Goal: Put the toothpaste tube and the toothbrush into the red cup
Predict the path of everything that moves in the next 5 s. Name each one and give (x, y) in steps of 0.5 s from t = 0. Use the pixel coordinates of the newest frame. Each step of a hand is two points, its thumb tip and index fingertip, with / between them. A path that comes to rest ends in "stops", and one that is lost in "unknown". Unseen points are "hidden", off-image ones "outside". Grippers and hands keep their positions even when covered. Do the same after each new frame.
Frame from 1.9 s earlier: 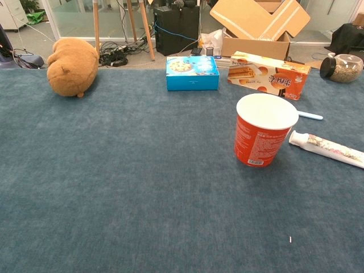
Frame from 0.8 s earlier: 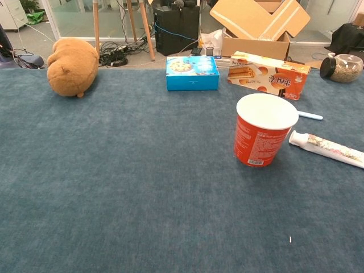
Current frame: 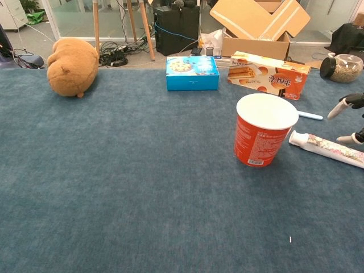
white floral toothpaste tube: (329, 150) (329, 150) (329, 150) (329, 150) (331, 147) (341, 130) (348, 107) (357, 60) (340, 26) (313, 31) (292, 52)
right robot hand: (337, 140)/(329, 118) (318, 150)/(311, 131) (312, 147)/(308, 134) (309, 146)/(308, 135) (311, 141)/(311, 131) (329, 117)/(330, 106) (351, 94)/(354, 82) outside outside (322, 5)/(324, 0) (301, 29)/(302, 18)

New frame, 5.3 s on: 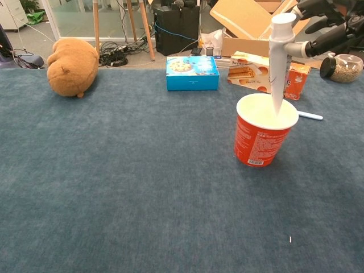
white floral toothpaste tube: (280, 65) (277, 82) (271, 97) (264, 108) (257, 116) (253, 119) stops
right robot hand: (285, 48)/(286, 32) (280, 69)/(279, 52) (273, 84)/(271, 67) (263, 97)/(261, 81) (254, 107)/(252, 91) (249, 110)/(248, 94) (251, 113)/(248, 92) (255, 114)/(245, 87) (275, 87)/(264, 57) (288, 84)/(281, 65) (292, 91)/(291, 83)

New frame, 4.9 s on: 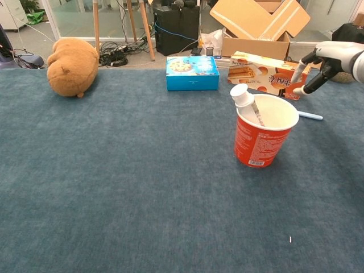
right robot hand: (294, 91)/(292, 82) (284, 92)/(286, 86) (288, 92)/(290, 88) (292, 96)/(294, 93) (292, 101)/(295, 97) (289, 105)/(292, 100) (287, 109)/(288, 103) stops

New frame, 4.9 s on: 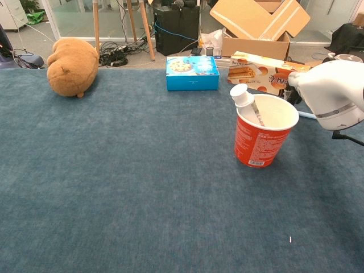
right robot hand: (284, 109)/(285, 104) (285, 107)/(287, 102) (282, 101)/(283, 96) (282, 101)/(282, 97) (289, 109)/(288, 103) (289, 111)/(286, 104) (287, 111)/(284, 104) (285, 112)/(281, 104) (286, 113)/(281, 105) stops

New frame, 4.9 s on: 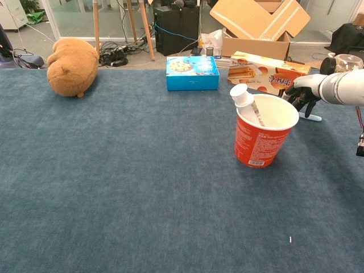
right robot hand: (287, 115)/(282, 107) (287, 114)/(282, 107) (285, 102)/(280, 98) (284, 95)/(281, 89) (282, 102)/(281, 94) (281, 109)/(279, 102) (280, 115)/(278, 108) (279, 117)/(277, 110) stops

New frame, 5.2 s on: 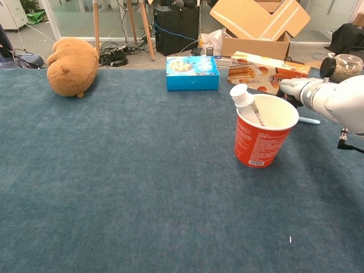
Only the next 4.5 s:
light blue toothbrush: (286, 115) (286, 114) (285, 105) (287, 87) (283, 56) (267, 36) (251, 48) (249, 71) (261, 95) (262, 109)
right robot hand: (280, 117)/(279, 112) (281, 114)/(280, 110) (280, 105)/(280, 100) (282, 89)/(284, 84) (279, 58)/(282, 52) (264, 37)/(266, 31) (249, 50)/(250, 44) (248, 75)/(249, 69) (255, 88)/(254, 79) (273, 88)/(269, 75)

